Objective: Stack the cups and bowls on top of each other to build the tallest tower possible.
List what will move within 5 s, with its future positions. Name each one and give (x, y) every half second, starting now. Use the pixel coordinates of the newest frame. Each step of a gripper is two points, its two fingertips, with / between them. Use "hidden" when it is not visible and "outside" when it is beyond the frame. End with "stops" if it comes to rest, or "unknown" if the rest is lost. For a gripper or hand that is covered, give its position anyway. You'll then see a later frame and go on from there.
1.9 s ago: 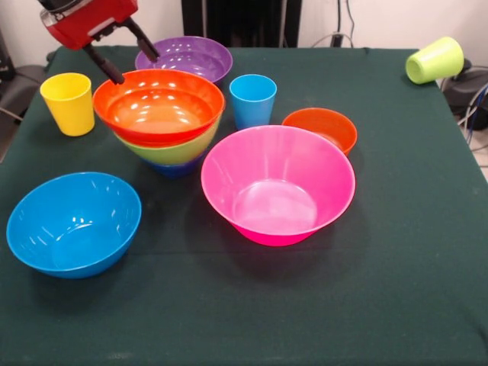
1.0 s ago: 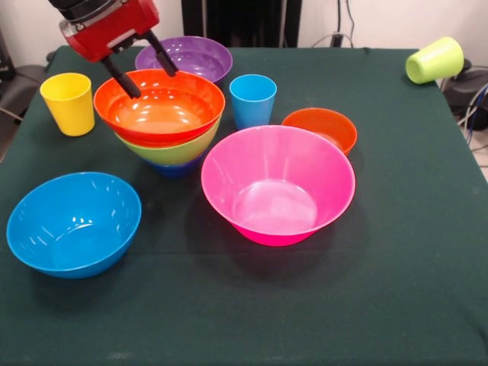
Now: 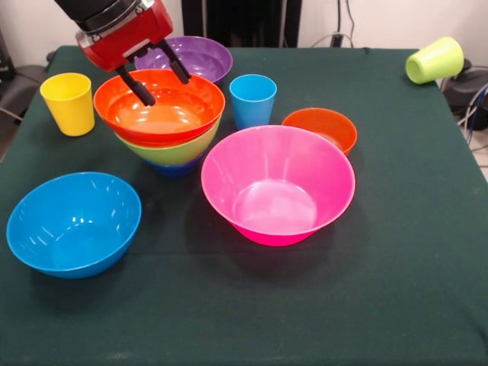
gripper: (185, 81)/(159, 98) (188, 81)/(161, 98) (203, 80)/(176, 98) (220, 68)/(192, 86) (243, 48)/(214, 67) (312, 77)/(280, 94) (389, 99)/(359, 117) (393, 106)/(363, 123) (378, 118)/(347, 133) (387, 138)/(355, 153) (404, 157)/(372, 172)

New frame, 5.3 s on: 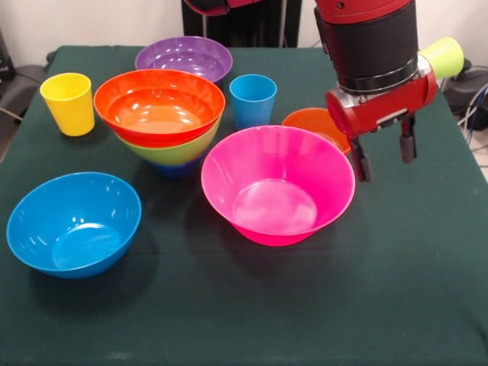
gripper: (409, 161)/(377, 175) (391, 168)/(359, 181) (369, 180)/(336, 191) (372, 204)/(340, 213) (358, 217)/(328, 225) (334, 214)/(304, 220) (327, 203)/(297, 208) (318, 199)/(287, 200) (312, 204)/(280, 204) (319, 202)/(287, 202) (341, 193)/(310, 193)

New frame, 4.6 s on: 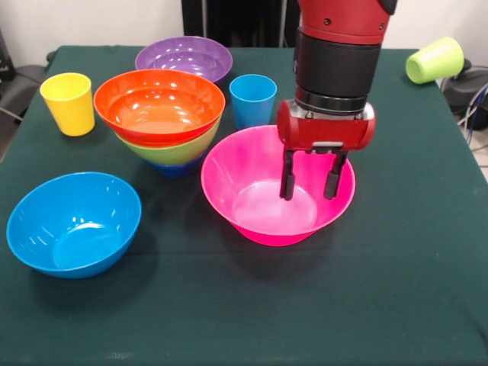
large pink bowl: (278, 184) (278, 184) (278, 184) (278, 184) (278, 184) (278, 184) (279, 184) (280, 184) (277, 185) (276, 180) (278, 164)
gripper: (330, 197)/(298, 197) (352, 187)/(321, 187) (359, 182)/(328, 182) (358, 183)/(327, 183) (358, 187)/(328, 186) (356, 192)/(328, 193) (356, 199)/(329, 200) (341, 197)/(336, 197) (337, 194)/(336, 194) (339, 186)/(339, 186) (347, 164)/(347, 164)

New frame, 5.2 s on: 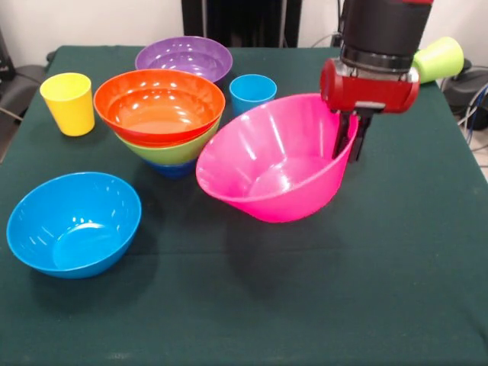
large pink bowl: (278, 158) (282, 130) (274, 106) (228, 89) (205, 89) (170, 88) (145, 85) (140, 83) (142, 80) (138, 74) (134, 69)
gripper: (348, 160)/(348, 160) (357, 134)/(357, 134) (348, 110)/(348, 110) (310, 96)/(310, 96) (290, 94)/(290, 94) (247, 97)/(247, 97) (222, 96)/(222, 96) (219, 94)/(219, 94) (221, 93)/(221, 93) (211, 88)/(211, 88) (206, 84)/(206, 84)

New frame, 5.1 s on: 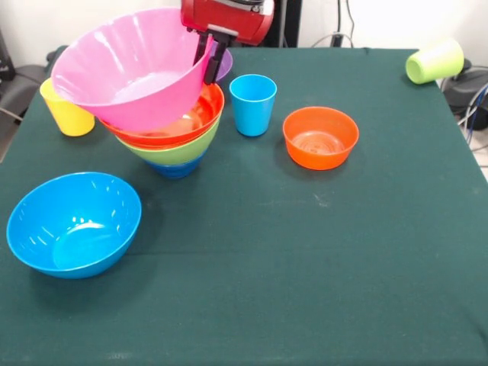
large pink bowl: (134, 69) (132, 65) (135, 68) (143, 77) (147, 84) (147, 85) (150, 86) (152, 86) stops
gripper: (206, 83)/(206, 83) (202, 80)/(202, 80) (206, 83)/(206, 83) (210, 96)/(210, 96) (214, 103)/(214, 103) (211, 103)/(211, 103) (220, 105)/(192, 98) (218, 105)/(190, 98) (217, 107)/(189, 100) (219, 113)/(190, 107) (221, 109)/(192, 103)

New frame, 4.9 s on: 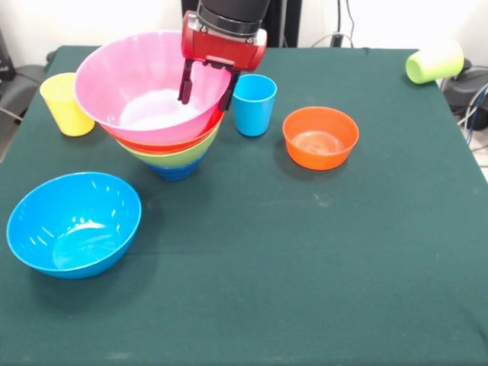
large pink bowl: (152, 87) (159, 88) (162, 89) (165, 89) (173, 89) (173, 91) (171, 94) (173, 94) (169, 92) (164, 93) (162, 95)
large orange bowl: (160, 114) (166, 116) (169, 116) (173, 116) (180, 117) (178, 117) (175, 117) (176, 118) (173, 118) (169, 119) (168, 119)
light green bowl: (166, 130) (170, 132) (172, 132) (174, 132) (179, 132) (178, 133) (176, 133) (177, 134) (175, 134) (172, 135) (171, 135)
gripper: (220, 111)/(191, 105) (226, 107)/(197, 102) (231, 108)/(202, 103) (233, 108)/(204, 103) (242, 110)/(213, 106) (254, 109)/(225, 106) (263, 107)/(235, 104) (265, 106)/(237, 103) (265, 99)/(236, 96) (261, 86)/(232, 83) (260, 75)/(229, 70)

